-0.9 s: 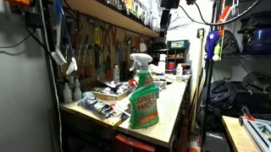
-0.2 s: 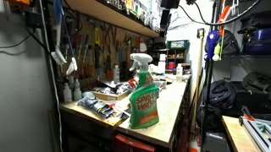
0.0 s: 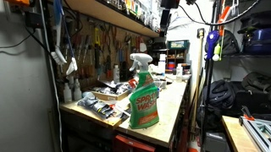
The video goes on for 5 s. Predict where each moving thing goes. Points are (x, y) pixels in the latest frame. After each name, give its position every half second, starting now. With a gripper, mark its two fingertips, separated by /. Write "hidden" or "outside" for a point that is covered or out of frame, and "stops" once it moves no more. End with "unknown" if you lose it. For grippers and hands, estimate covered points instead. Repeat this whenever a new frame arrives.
gripper: (164, 35)/(162, 37) (167, 38)/(162, 40) (168, 57)/(160, 61) (165, 58)/(155, 61) (152, 68)/(140, 70) (145, 73)/(132, 78) (144, 77)/(132, 82) (143, 81)/(135, 85) (144, 77)/(137, 81) (157, 72)/(150, 76) (159, 81)/(152, 85)

